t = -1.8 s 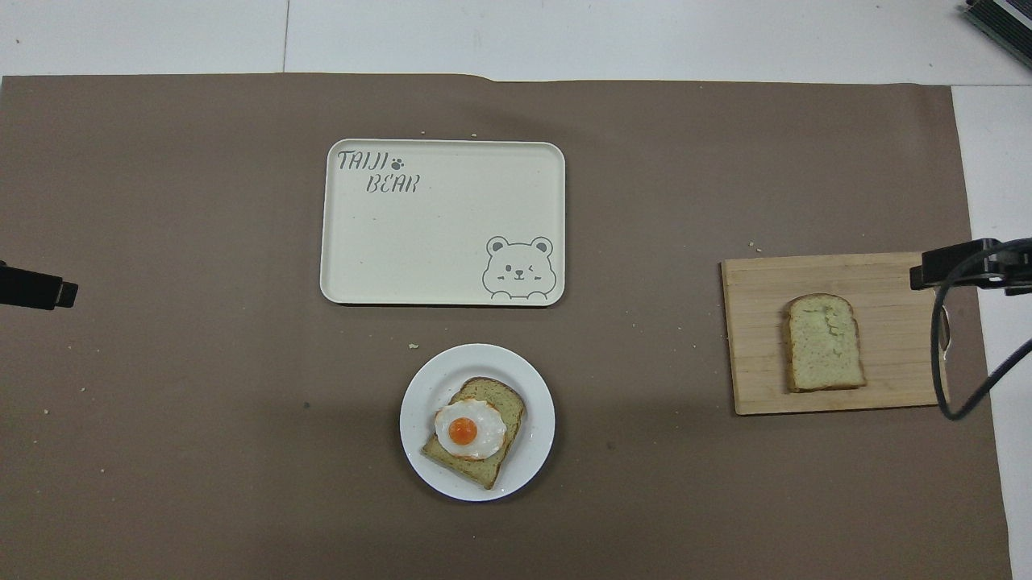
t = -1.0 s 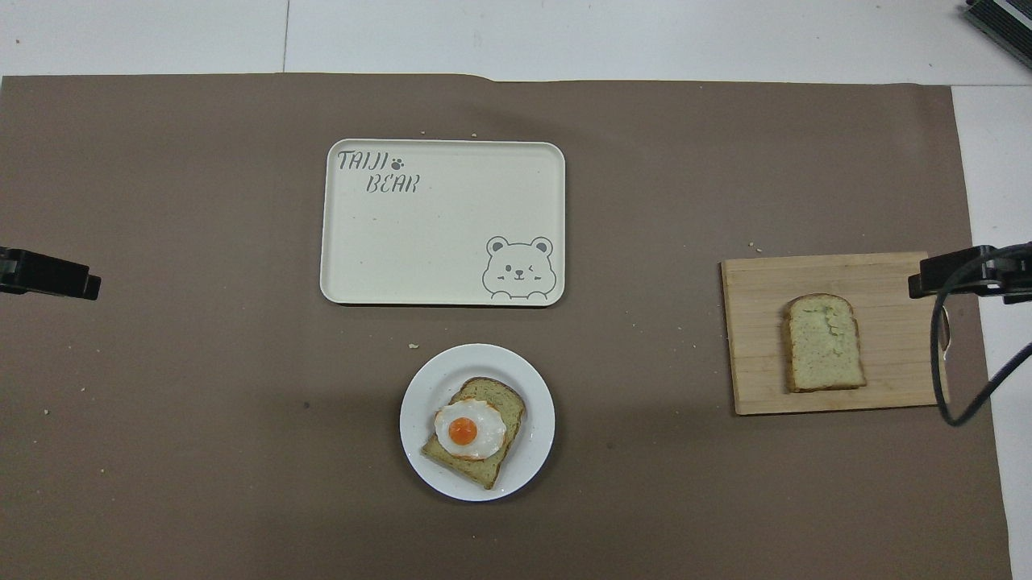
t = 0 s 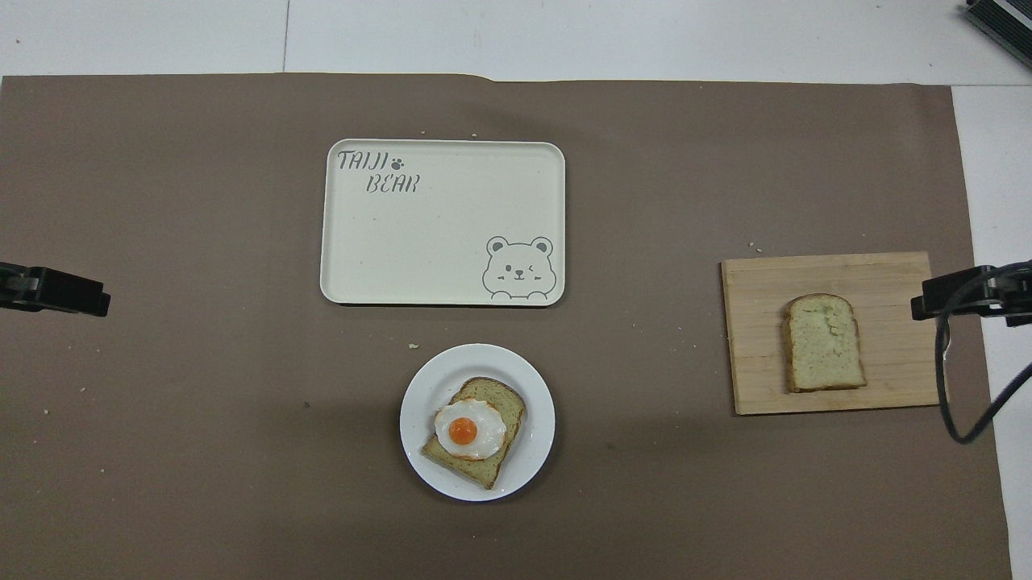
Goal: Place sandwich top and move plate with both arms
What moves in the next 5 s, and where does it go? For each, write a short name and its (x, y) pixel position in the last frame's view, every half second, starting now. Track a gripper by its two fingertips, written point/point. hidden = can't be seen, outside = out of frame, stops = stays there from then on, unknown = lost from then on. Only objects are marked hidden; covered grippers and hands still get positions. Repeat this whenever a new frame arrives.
robot's left gripper: (88, 306)/outside (72, 282)/outside (62, 268)/outside stops
robot's right gripper: (1008, 315)/(919, 309) (1008, 315)/(919, 309) (1007, 315)/(919, 309) (1007, 315)/(919, 309) (1007, 315)/(919, 309) (1004, 315)/(916, 309) (974, 305)/(895, 301) (924, 312)/(857, 308) (899, 318)/(849, 318) (882, 325)/(855, 325) (871, 335)/(846, 334)

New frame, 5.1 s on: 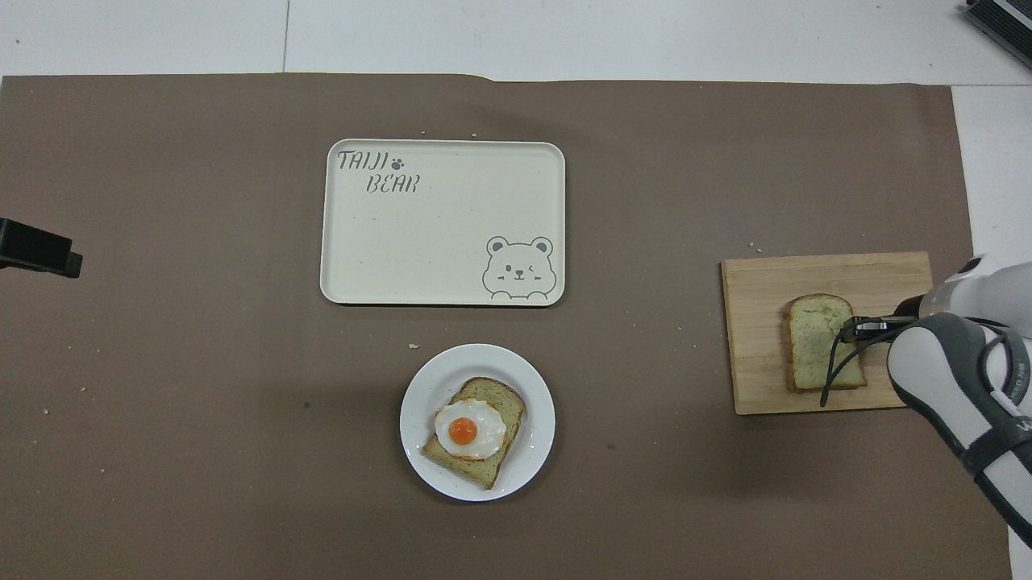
plain bread slice: (824, 342) (828, 343) (854, 327) (790, 323) (676, 313) (546, 328) (475, 390) (474, 417) (465, 407) stops
robot's right gripper: (868, 336)/(844, 335) (855, 336)/(850, 336) (892, 318)/(888, 318) (834, 314)/(831, 314) (713, 304)/(710, 303) (578, 324)/(575, 323) (514, 388)/(511, 387) (514, 418)/(512, 417) (508, 413)/(494, 403) (641, 391)/(583, 360) (778, 310)/(708, 300)

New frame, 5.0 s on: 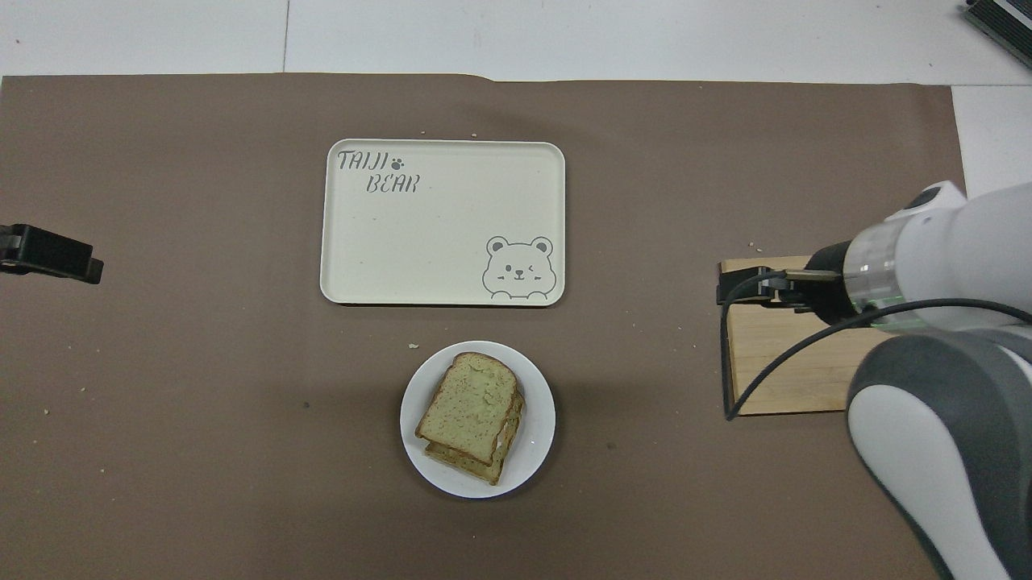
plain bread slice: (469, 408) (469, 408) (469, 408) (469, 408) (469, 408) (469, 408) (473, 407) (474, 385) (427, 298) (387, 207) (418, 200)
round white plate: (477, 419) (477, 419) (477, 419) (477, 419) (477, 419) (477, 419) (481, 418) (481, 397) (437, 310) (399, 217) (428, 211)
toast with fried egg: (476, 429) (476, 429) (476, 429) (476, 429) (476, 429) (476, 429) (479, 428) (478, 408) (437, 319) (405, 226) (433, 218)
robot's left gripper: (82, 273)/outside (194, 313)/(124, 310) (321, 372)/(269, 368) (371, 403)/(339, 398) (402, 414)/(379, 406) (402, 414)/(386, 409) (425, 411)/(416, 409) (427, 405)/(426, 405) (354, 314)/(354, 315) (338, 227)/(338, 228) (385, 232)/(384, 233)
robot's right gripper: (794, 303)/(723, 295) (938, 281)/(854, 286) (1010, 287)/(918, 285) stops

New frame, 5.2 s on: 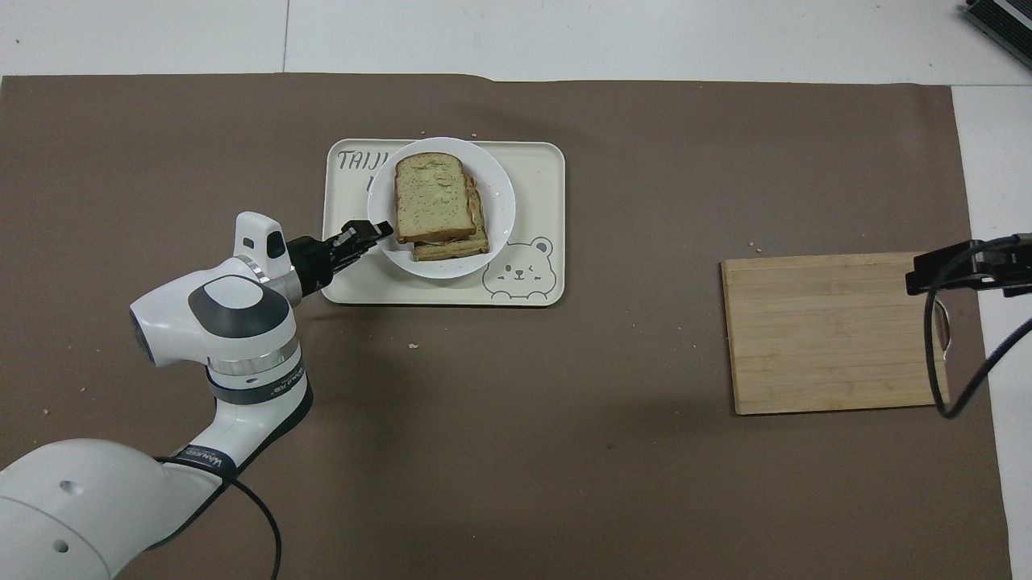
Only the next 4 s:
robot's left gripper: (382, 225)/(377, 231) (332, 177)/(307, 209) (279, 152)/(248, 180) (221, 92)/(176, 112) (186, 81)/(129, 84) (160, 100)/(90, 89) (102, 183)/(19, 157) (59, 277)/outside (52, 305)/outside

